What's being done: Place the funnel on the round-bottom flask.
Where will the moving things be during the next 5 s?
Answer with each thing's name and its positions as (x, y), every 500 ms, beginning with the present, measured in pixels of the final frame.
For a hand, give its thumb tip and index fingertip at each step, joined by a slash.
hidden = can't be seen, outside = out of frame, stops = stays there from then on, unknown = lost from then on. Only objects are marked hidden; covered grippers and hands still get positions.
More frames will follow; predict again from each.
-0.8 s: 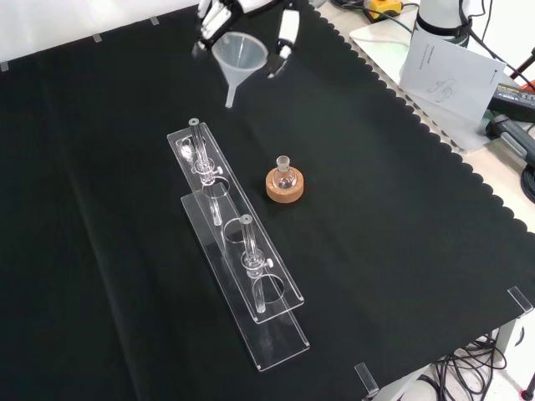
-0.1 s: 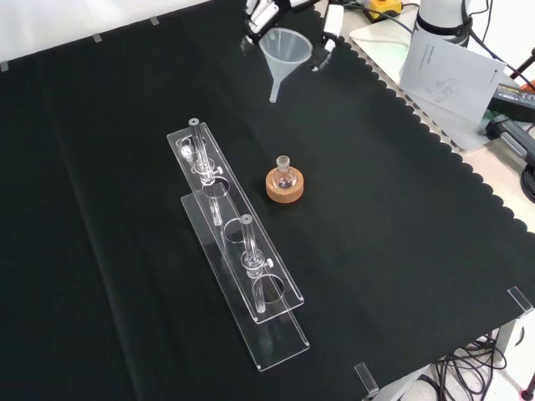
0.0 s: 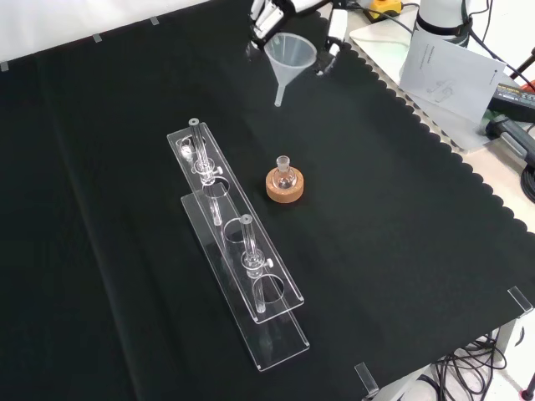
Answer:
translucent plastic funnel: (289, 59) (298, 84) (298, 108) (292, 114) (287, 120) (286, 124) (285, 127) (284, 129) (287, 134) (289, 137) (288, 140)
white five-fingered robot hand: (320, 72)/(250, 53) (328, 95)/(260, 81) (326, 119)/(261, 109) (320, 124)/(256, 115) (315, 130)/(252, 120) (314, 134)/(252, 125) (313, 136)/(252, 128) (313, 139)/(252, 130) (315, 142)/(254, 135) (317, 146)/(256, 140) (317, 149)/(254, 144)

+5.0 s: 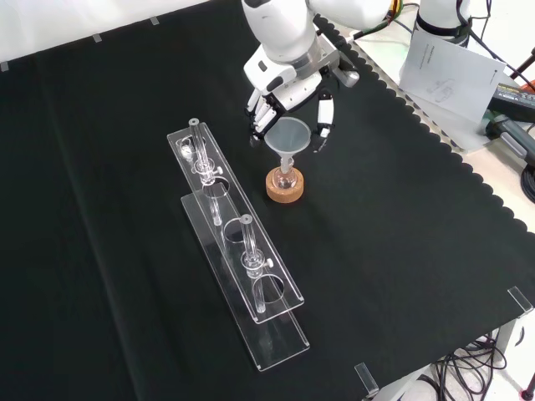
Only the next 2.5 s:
white five-fingered robot hand: (317, 149)/(254, 144) (314, 148)/(252, 142) (315, 148)/(248, 144) (324, 149)/(246, 144) (328, 138)/(246, 128) (329, 114)/(247, 98)

